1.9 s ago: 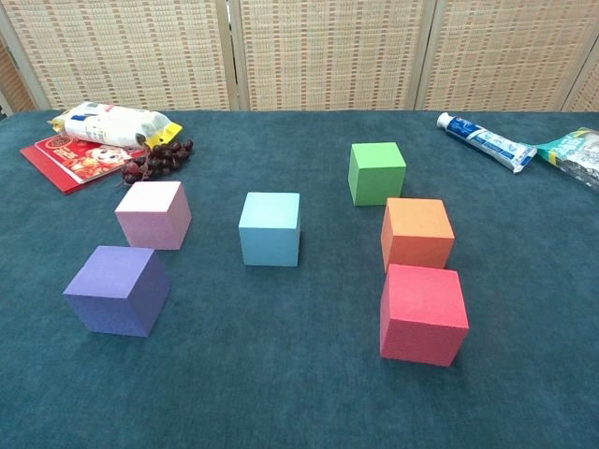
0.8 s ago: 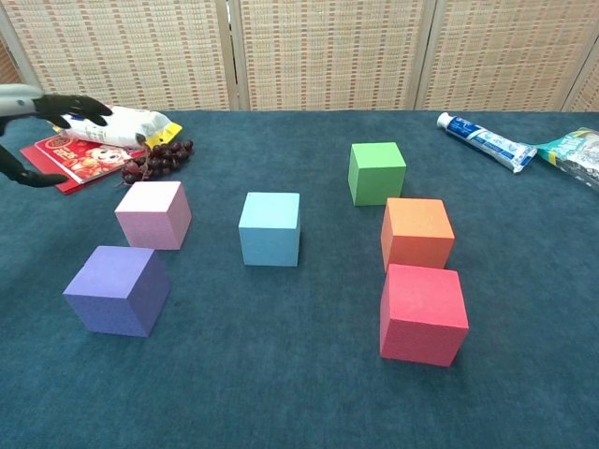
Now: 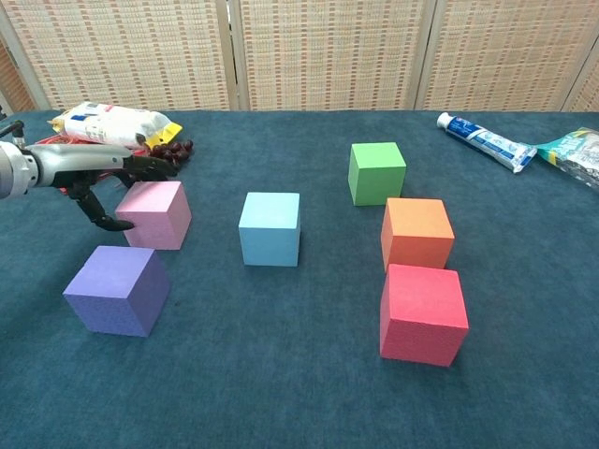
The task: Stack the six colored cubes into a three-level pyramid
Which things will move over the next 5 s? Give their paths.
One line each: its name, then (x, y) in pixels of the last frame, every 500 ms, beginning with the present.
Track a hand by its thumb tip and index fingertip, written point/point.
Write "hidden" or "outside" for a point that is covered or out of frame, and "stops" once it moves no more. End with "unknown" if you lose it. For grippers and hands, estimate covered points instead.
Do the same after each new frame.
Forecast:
pink cube: (154, 215) (179, 219) (201, 222) (219, 225) (225, 228) stops
orange cube: (416, 236) (416, 236) (416, 236) (416, 236) (416, 236) (416, 236) (416, 236) (416, 236) (416, 236) (416, 236) (405, 227)
left robot hand: (134, 225)/(177, 174) (162, 230)/(197, 185) (185, 234)/(221, 189) (204, 237)/(240, 192) (211, 241)/(247, 195) (215, 244)/(250, 197) (213, 246)/(257, 188) (170, 197)/(215, 130) (126, 180)/(171, 109) (97, 175)/(140, 101) (87, 163)/(129, 87)
right robot hand: outside outside outside outside outside outside outside outside outside (445, 252)/(419, 196) (423, 243)/(406, 191)

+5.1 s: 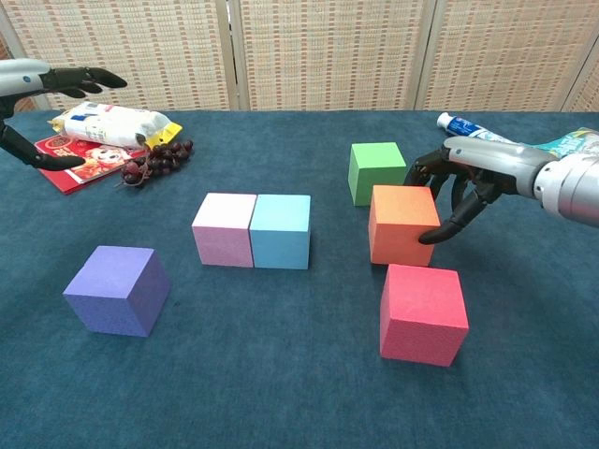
orange cube: (402, 225) (360, 225) (343, 229) (340, 231) (336, 233) stops
left robot hand: (85, 161)/(127, 84) (80, 159)/(122, 81) (76, 160)/(118, 82) (79, 161)/(120, 84) (78, 164)/(119, 87) (80, 164)/(120, 87) (80, 164)/(120, 88) (78, 166)/(119, 91) (75, 161)/(116, 83) (60, 166)/(101, 89) (50, 166)/(89, 90)
right robot hand: (419, 240)/(403, 188) (375, 238)/(359, 190) (356, 241)/(343, 193) (352, 243)/(341, 195) (347, 246)/(338, 197) (353, 245)/(342, 196) (348, 244)/(337, 195) (348, 251)/(331, 196) (360, 239)/(328, 155) (405, 197)/(360, 109) (383, 222)/(343, 141)

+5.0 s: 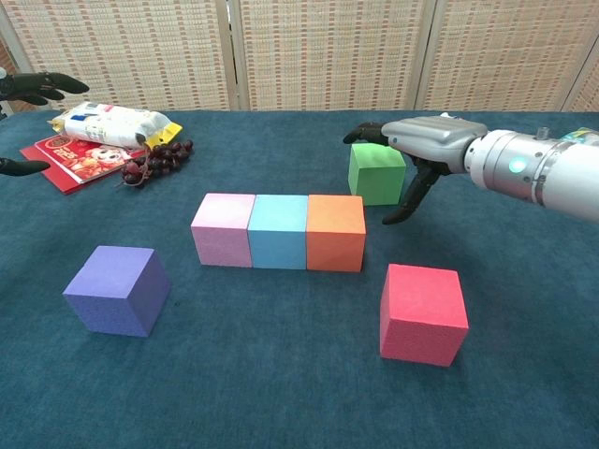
purple cube: (119, 291) (119, 291) (119, 291) (119, 291) (119, 291) (118, 287) (121, 253) (181, 168) (224, 171) (242, 181) (247, 184)
left robot hand: (50, 166)/(89, 90) (42, 167)/(81, 91) (17, 181)/(61, 104) (34, 253)/(94, 171) (60, 299)/(124, 216) (87, 302)/(141, 233) (100, 266)/(144, 214) (163, 174)/(202, 128) (213, 173)/(246, 134) (233, 183)/(263, 142) (238, 188)/(267, 146)
right robot hand: (383, 222)/(343, 141) (354, 222)/(320, 140) (386, 201)/(346, 118) (506, 148)/(477, 46) (577, 134)/(554, 24) (589, 143)/(566, 33) (594, 143)/(575, 35) (597, 136)/(595, 25) outside outside outside

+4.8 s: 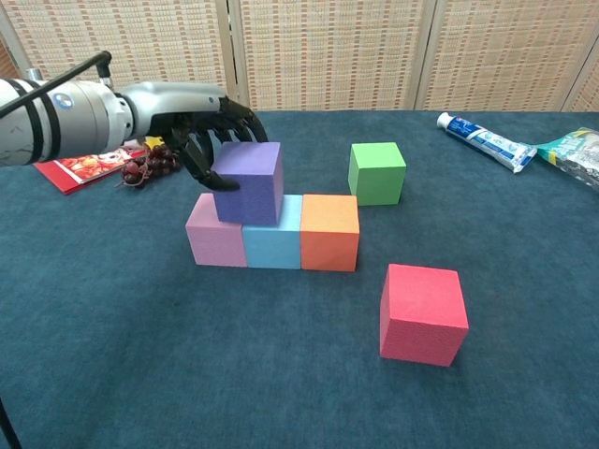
green cube: (376, 174) (376, 174) (376, 174) (376, 174) (376, 174) (376, 174) (376, 174) (376, 174) (376, 174) (377, 166) (387, 145)
left robot hand: (240, 186)/(268, 145) (237, 191)/(265, 149) (234, 192)/(262, 150) (233, 194)/(266, 144) (232, 194)/(270, 134) (189, 172)/(226, 102) (94, 151)/(123, 72) (42, 160)/(70, 74) (35, 159)/(61, 69) (19, 160)/(44, 68) (2, 172)/(31, 80)
right robot hand: outside outside outside outside outside outside (487, 161)/(454, 87) (420, 178)/(396, 125) (396, 186)/(381, 142) (384, 182)/(375, 136) (394, 164)/(386, 110)

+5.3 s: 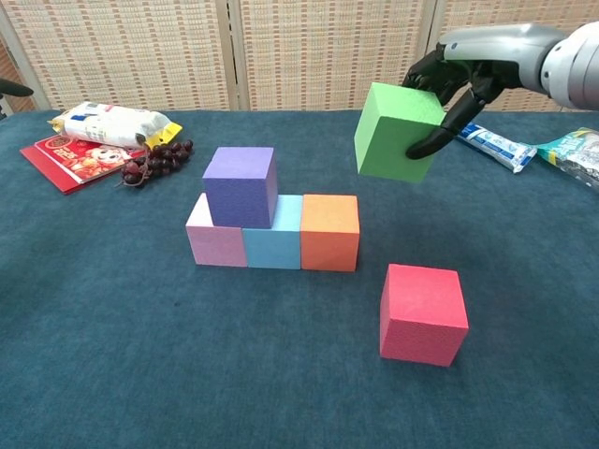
green cube: (401, 132) (361, 158) (332, 170) (320, 178) (312, 184) (309, 187) (308, 187) (304, 188) stops
left robot hand: (0, 182)/(33, 92) (0, 183)/(20, 90) (0, 186)/(14, 93) (0, 188)/(11, 95) (0, 190)/(9, 97) (0, 191)/(7, 99) (0, 191)/(5, 98) (0, 191)/(4, 98) outside outside outside
right robot hand: (407, 154)/(401, 92) (366, 179)/(363, 117) (336, 190)/(336, 131) (322, 197)/(324, 138) (315, 203)/(316, 144) (312, 206)/(314, 146) (311, 206)/(312, 146) (308, 208)/(310, 148) stops

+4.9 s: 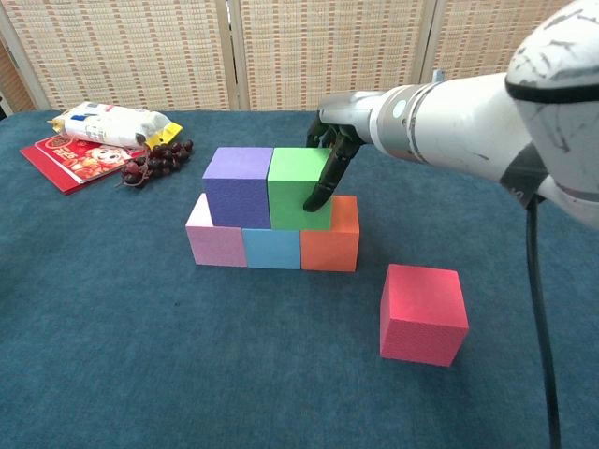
red cube: (422, 314) (422, 314) (422, 314) (422, 314) (422, 314) (422, 314) (422, 314) (429, 283) (422, 199) (333, 109) (294, 114)
left robot hand: outside (0, 192)/(3, 100) (0, 190)/(12, 98) (0, 185)/(30, 92) (0, 195)/(29, 100) (3, 199)/(32, 105) (0, 200)/(21, 103) (0, 200)/(16, 104) (0, 201)/(19, 105) (0, 204)/(28, 109) (0, 210)/(29, 116)
right robot hand: (304, 208)/(306, 149) (308, 212)/(302, 139) (333, 197)/(322, 115) (393, 149)/(378, 61) (503, 233)/(439, 141) (508, 347)/(433, 236) (465, 346)/(415, 250) (455, 312)/(419, 232) (448, 222)/(417, 150) (361, 120)/(326, 59) (315, 123)/(291, 69)

